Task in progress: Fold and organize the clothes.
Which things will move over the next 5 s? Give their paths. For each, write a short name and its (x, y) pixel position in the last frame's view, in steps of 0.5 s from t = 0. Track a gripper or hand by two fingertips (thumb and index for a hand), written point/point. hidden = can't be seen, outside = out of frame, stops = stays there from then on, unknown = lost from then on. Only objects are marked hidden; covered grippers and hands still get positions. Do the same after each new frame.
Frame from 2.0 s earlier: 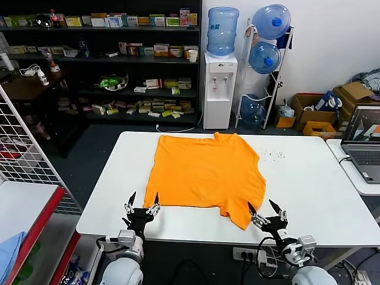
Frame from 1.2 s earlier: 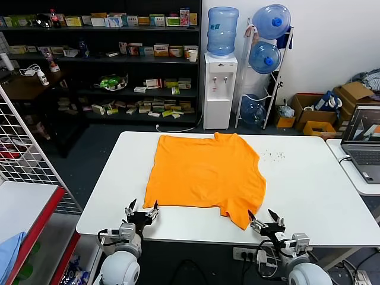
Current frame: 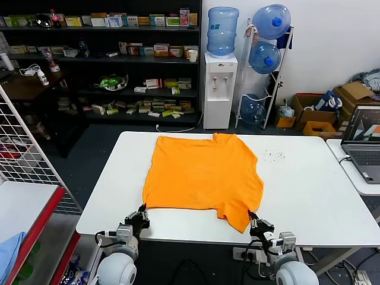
orange T-shirt: (207, 176) (207, 184) (209, 184) (208, 177) (207, 175) (207, 175) (208, 175) (210, 176) (216, 182) (218, 186) (220, 189)
hand on the left: outside outside (325, 114)/(327, 119) (236, 117)/(238, 122) (184, 114)/(187, 118) (105, 106)/(107, 110) (30, 80)/(30, 84) outside outside outside outside
hand on the right: outside outside (262, 84)/(264, 88) outside (132, 74)/(134, 79) (94, 73)/(96, 78) outside outside outside outside (37, 78)/(39, 82)
robot's left gripper: (144, 203)/(145, 203) (139, 204)/(140, 204) (143, 200)/(144, 201) (144, 190)/(145, 190) (146, 182)/(148, 182) (139, 187)/(153, 190) (138, 193)/(158, 195) (145, 197)/(153, 198) (147, 202)/(148, 202) (149, 201)/(157, 202) (145, 202)/(156, 203)
robot's right gripper: (252, 212)/(250, 212) (261, 221)/(260, 221) (264, 210)/(262, 210) (266, 190)/(264, 191) (260, 180)/(256, 181) (269, 191)/(254, 193) (271, 201)/(254, 203) (267, 205)/(262, 205) (272, 216)/(270, 216) (272, 225)/(270, 225) (272, 223)/(270, 224)

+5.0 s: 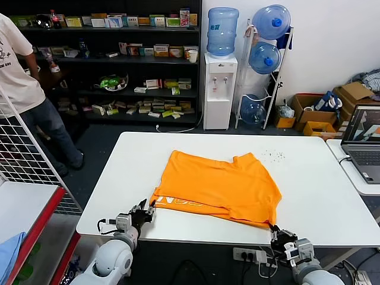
orange T-shirt: (220, 189) (216, 195) (213, 200) (213, 200) (213, 200) (213, 200) (212, 200) (208, 198) (204, 197) (203, 203) (205, 209)
hand on the left: outside outside (32, 108)/(28, 111) (34, 102)/(30, 106) (30, 103)/(26, 106) (27, 102)/(23, 105) (27, 101)/(23, 104) (30, 100)/(26, 103) (43, 98)/(40, 102) (38, 101)/(34, 105) (30, 104)/(26, 107)
hand on the right: (37, 78)/(39, 82) outside outside outside outside (58, 64)/(61, 67) outside outside outside outside outside
robot's left gripper: (145, 202)/(156, 203) (145, 211)/(147, 211) (142, 222)/(149, 223) (137, 203)/(157, 206) (146, 173)/(166, 176) (148, 163)/(166, 164) (148, 166)/(164, 167) (152, 167)/(157, 168) (148, 164)/(150, 164) (146, 178)/(147, 178) (144, 197)/(149, 198)
robot's right gripper: (272, 223)/(270, 224) (274, 225)/(272, 226) (279, 228)/(271, 230) (288, 204)/(267, 208) (281, 172)/(261, 173) (265, 162)/(247, 162) (254, 165)/(243, 165) (248, 166)/(246, 166) (250, 165)/(249, 165) (261, 187)/(259, 187) (264, 205)/(259, 206)

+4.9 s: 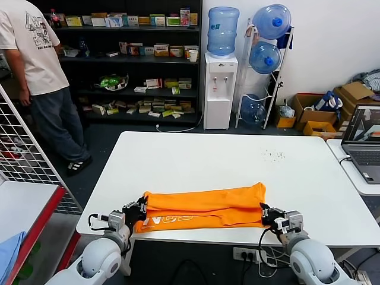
orange T-shirt: (205, 209) (205, 209) (205, 209) (196, 208) (172, 205) (163, 203) (174, 203) (184, 204) stops
hand on the left: (30, 103)/(26, 106) (31, 109)/(28, 112) (33, 109)/(29, 112) (33, 108)/(29, 111) (33, 106)/(29, 109) (38, 109)/(34, 113) (47, 120)/(42, 124) (52, 129)/(48, 133) (44, 131)/(40, 134) (36, 132)/(32, 136) (29, 117)/(26, 121)
robot's left gripper: (146, 196)/(148, 196) (137, 202)/(151, 204) (139, 210)/(152, 210) (142, 206)/(144, 206) (105, 192)/(106, 192) (120, 189)/(122, 189) (164, 192)/(166, 192) (197, 192)/(200, 192) (191, 189)/(206, 188) (154, 194)/(174, 196) (148, 198)/(166, 200)
robot's right gripper: (263, 204)/(260, 204) (268, 208)/(253, 211) (273, 210)/(250, 214) (272, 207)/(249, 211) (272, 197)/(248, 201) stops

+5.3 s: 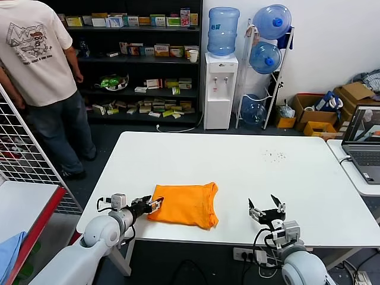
orange T-shirt: (185, 205) (160, 200) (134, 194) (101, 185) (72, 177) (82, 181) (106, 186) (137, 188) (159, 188) (173, 187) (186, 186)
hand on the left: (25, 105)/(22, 109) (55, 103)/(52, 107) (84, 100)/(81, 104) (102, 99)/(99, 103) (190, 88)/(188, 92) (206, 92)/(203, 95) outside outside outside outside outside
hand on the right: (78, 80)/(81, 83) (75, 104)/(74, 107) (71, 128)/(68, 131) (84, 137)/(79, 141) (137, 126)/(133, 130) (219, 124)/(214, 128) (290, 122)/(285, 126) outside outside outside outside
robot's left gripper: (150, 199)/(164, 201) (158, 201)/(162, 201) (136, 193)/(137, 194) (80, 177)/(82, 178) (51, 157)/(52, 158) (78, 169)/(80, 170) (116, 180)/(118, 180) (155, 187)/(157, 187) (191, 181)/(192, 181) (202, 176)/(207, 174) (183, 176)/(200, 175)
robot's right gripper: (273, 196)/(250, 200) (271, 195)/(248, 199) (265, 193)/(243, 197) (258, 189)/(236, 193) (257, 190)/(234, 194) (259, 193)/(237, 197) (262, 194)/(239, 199) (265, 191)/(243, 196) (273, 188)/(250, 192) (277, 187)/(254, 190) (279, 184)/(257, 187)

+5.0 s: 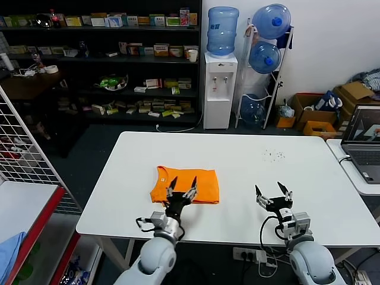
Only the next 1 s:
robot's left gripper: (183, 176)/(200, 175) (148, 182)/(170, 186) (129, 182)/(151, 188)
robot's right gripper: (279, 184)/(257, 187) (284, 180)/(261, 183) (294, 182)/(271, 184)

